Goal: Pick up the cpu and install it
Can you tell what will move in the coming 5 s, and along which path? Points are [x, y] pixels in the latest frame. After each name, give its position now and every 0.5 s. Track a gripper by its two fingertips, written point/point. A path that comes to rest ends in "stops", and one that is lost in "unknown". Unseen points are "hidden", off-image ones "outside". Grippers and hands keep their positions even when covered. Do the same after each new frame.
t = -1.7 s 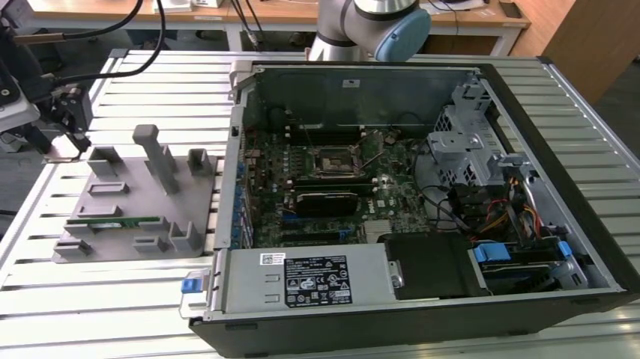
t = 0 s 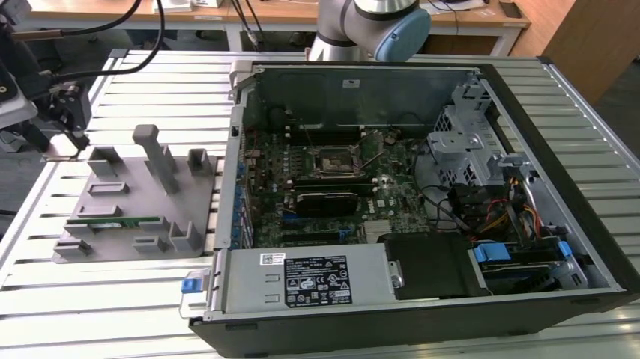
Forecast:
silver CPU chip: [62, 148] [61, 147] [60, 146] [59, 145] [58, 142] [56, 141] [55, 139] stops
gripper: [86, 151]/[53, 152] [86, 150]/[53, 151] [85, 149]/[52, 151] [84, 148]/[51, 150] [83, 146]/[50, 148] [82, 144]/[48, 145] [81, 143]/[47, 144] stops

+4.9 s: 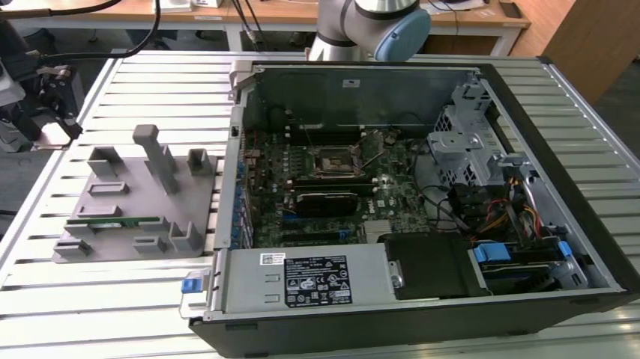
silver CPU chip: [53, 136] [52, 135] [52, 134] [51, 133] [50, 132] [49, 131] [48, 130] [48, 129] [46, 128] stops
gripper: [79, 140]/[45, 141] [79, 139]/[45, 140] [78, 138]/[44, 139] [78, 137]/[43, 138] [77, 136]/[42, 137] [76, 135]/[42, 136] [76, 134]/[41, 135] [75, 133]/[40, 134] stops

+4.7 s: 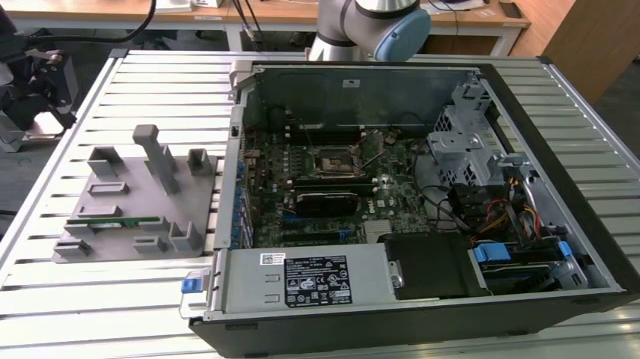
silver CPU chip: [45, 126] [44, 124] [43, 123] [41, 121] [39, 118] [36, 115] [33, 110] [30, 106] [27, 102] [25, 99] [24, 96]
gripper: [73, 130]/[38, 131] [72, 128]/[37, 129] [71, 127]/[35, 128] [70, 125]/[34, 126] [69, 123]/[33, 124] [66, 119]/[30, 120] [63, 115]/[26, 116] [60, 111]/[23, 112] [58, 107]/[20, 108] [55, 103]/[17, 104] [55, 101]/[17, 102]

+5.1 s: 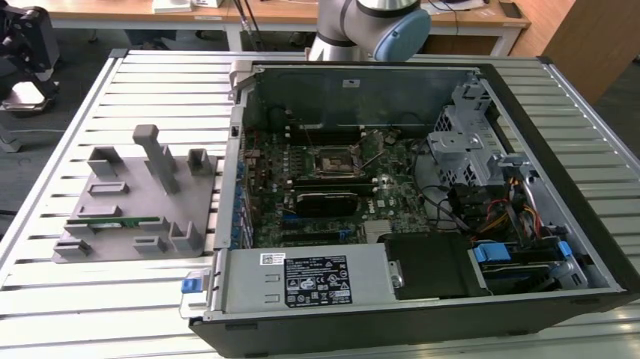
silver CPU chip: [24, 96] [25, 93] [26, 90] [28, 87] [30, 84] [32, 81] [35, 79] [43, 79] [47, 78] [51, 78] [54, 77]
gripper: [56, 101]/[18, 102] [61, 100]/[22, 101] [59, 96]/[20, 97] [56, 90]/[16, 91] [54, 86]/[14, 86] [60, 85]/[21, 86] [68, 84]/[28, 85] [74, 84]/[35, 85] [79, 84]/[40, 84] [81, 83]/[42, 84] [84, 83]/[46, 84]

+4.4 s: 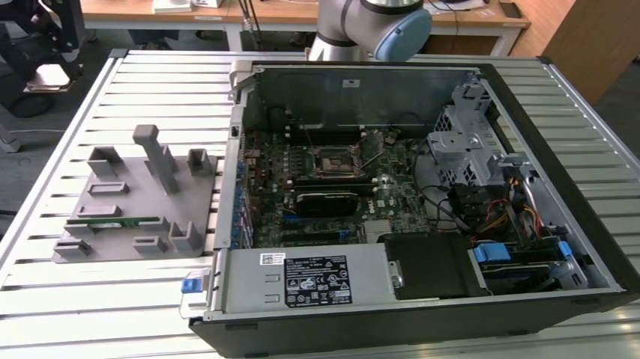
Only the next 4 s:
silver CPU chip: [50, 78] [53, 77] [56, 77] [59, 76] [62, 75] [64, 74] [66, 73] stops
gripper: [80, 83]/[41, 84] [84, 83]/[45, 84] [87, 82]/[48, 83] [89, 81]/[51, 82] [91, 80]/[53, 81] [93, 79]/[54, 80] [94, 78]/[56, 79] stops

